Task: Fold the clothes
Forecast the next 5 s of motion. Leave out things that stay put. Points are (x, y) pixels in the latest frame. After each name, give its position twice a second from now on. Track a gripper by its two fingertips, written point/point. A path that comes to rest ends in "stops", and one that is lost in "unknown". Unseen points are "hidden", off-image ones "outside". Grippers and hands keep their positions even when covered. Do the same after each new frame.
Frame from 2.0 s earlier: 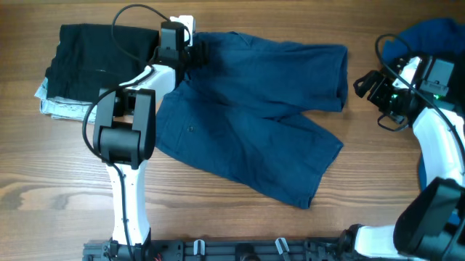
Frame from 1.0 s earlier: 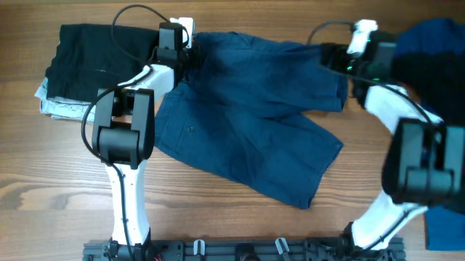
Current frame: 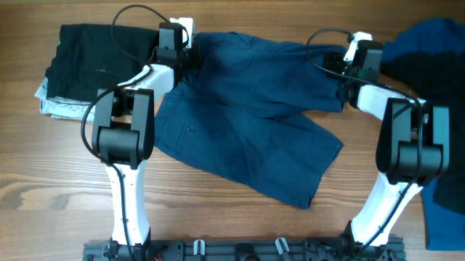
dark blue shorts: (254, 114) (254, 114) (250, 102) (243, 60) (250, 41) (260, 78) (243, 110) (231, 121) (224, 133) (222, 138) (222, 138)
robot's left gripper: (195, 48)/(199, 48) (195, 47)/(199, 47) (194, 31)/(194, 31) outside outside (168, 61)/(168, 61) (164, 100)/(164, 100) (166, 148)/(168, 147) (151, 161)/(178, 149) (150, 100)/(178, 87) (166, 86)/(189, 76)
robot's right gripper: (325, 56)/(347, 61) (327, 62)/(328, 62) (332, 50)/(332, 50) (355, 4)/(355, 4) outside (353, 75)/(353, 75) (335, 117)/(336, 117) (315, 160)/(316, 160) (317, 138)/(327, 142) (318, 94)/(349, 98) (316, 72)/(347, 75)

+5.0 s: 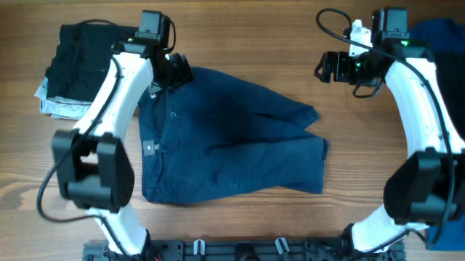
dark blue shorts: (222, 138) (222, 138) (222, 138) (234, 121) (238, 113) (235, 112) (235, 112) (235, 112) (245, 107) (269, 90) (283, 81)
robot's left gripper: (166, 86)/(189, 76) (162, 79)/(185, 69) (167, 79)/(181, 73) (218, 32)/(218, 32) (186, 25)/(214, 14) (169, 58)/(199, 45) (165, 75)/(196, 62) (166, 81)/(196, 68) (166, 90)/(196, 77) (168, 101)/(198, 89) (194, 93)/(209, 87)
robot's right gripper: (316, 72)/(347, 75) (309, 74)/(338, 75) (307, 73)/(335, 75) (315, 73)/(341, 75) (329, 96)/(350, 104) (335, 115)/(351, 127) (320, 131)/(330, 134) (319, 127)/(326, 128) (332, 113)/(333, 113) (354, 46)/(354, 46) (359, 25)/(359, 25)

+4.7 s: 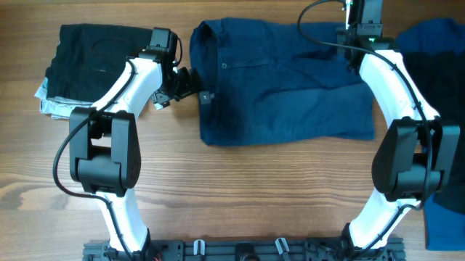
dark blue shorts: (282, 81) (284, 81) (285, 81) (285, 81) (284, 86) (283, 96) (281, 102) (280, 107) stops
robot's left gripper: (171, 102)/(200, 89) (206, 95)/(221, 90) (211, 115)/(227, 111) (213, 127)/(227, 122) (226, 141)/(226, 141) (218, 162)/(218, 162) (215, 167)/(215, 167) (214, 167)/(214, 167) (213, 167)/(213, 166) (213, 166)/(214, 166) (206, 117)/(224, 112)
robot's right gripper: (358, 31)/(358, 31) (357, 26)/(357, 25) (357, 26)/(357, 25) (357, 26)/(357, 25) (357, 25)/(357, 25) (361, 4)/(361, 4) (351, 13)/(351, 13) (364, 57)/(365, 57) (333, 93)/(351, 90) (364, 22)/(403, 19) (353, 28)/(387, 26)

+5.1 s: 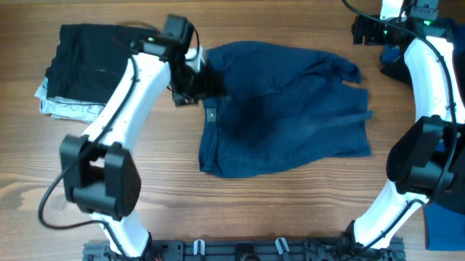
dark blue shorts: (280, 107) (280, 107) (280, 107) (280, 107) (280, 107) (280, 107) (280, 107) (275, 106) (267, 106) stops
robot's left gripper: (199, 99)/(226, 92) (211, 91)/(229, 86) (215, 84)/(234, 80) (215, 84)/(234, 80) (215, 83)/(234, 79) (217, 79)/(236, 76) (225, 80)/(225, 80) (205, 82)/(205, 82) (201, 82)/(201, 82) stops
robot's right gripper: (353, 28)/(387, 26) (354, 27)/(387, 25) (357, 34)/(381, 36) (341, 46)/(354, 50) (326, 46)/(340, 49) (324, 52)/(335, 53) (328, 54)/(328, 54) (357, 7)/(358, 7) (356, 33)/(373, 34) (336, 42)/(348, 47) (331, 49)/(343, 58)

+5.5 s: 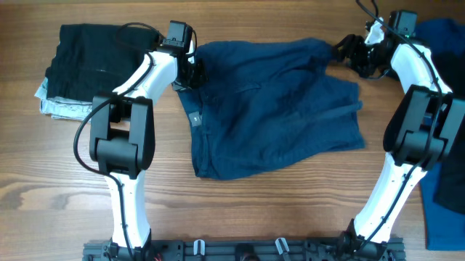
dark blue shorts: (267, 106) (269, 103) (275, 95) (272, 92) stops
robot's left gripper: (201, 82)/(201, 82) (201, 82)/(201, 82) (202, 80)/(202, 80) (188, 63)/(202, 60) (205, 115)/(225, 113) (204, 132)/(227, 128) (200, 129)/(224, 124) (197, 128)/(223, 123) (207, 143)/(226, 140) (214, 160)/(232, 158) (227, 161)/(227, 161)
robot's right gripper: (331, 52)/(346, 64) (325, 51)/(333, 59) (327, 19)/(328, 19) (341, 19)/(363, 26) (375, 76)/(402, 94) (368, 100)/(387, 106) (364, 99)/(389, 100) (356, 107)/(362, 105) (359, 106)/(359, 106) stops

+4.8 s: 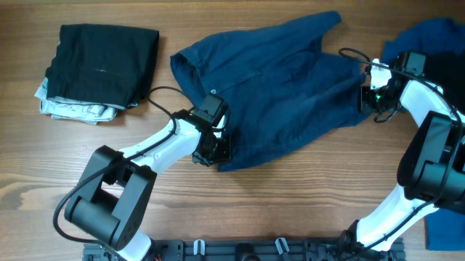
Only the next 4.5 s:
dark blue shorts: (270, 91) (267, 88) (270, 81) (272, 75) (275, 76) (273, 65) (281, 50) (278, 108) (279, 70) (283, 4)
robot's left gripper: (223, 160)/(229, 159) (230, 147)/(230, 147) (206, 61)/(206, 61) outside (151, 14)/(151, 14) (163, 3)/(163, 3) outside (194, 51)/(195, 51) outside outside
robot's right gripper: (359, 103)/(360, 103) (363, 98)/(363, 98) (410, 58)/(411, 58) outside outside (452, 17)/(452, 17) outside outside outside outside

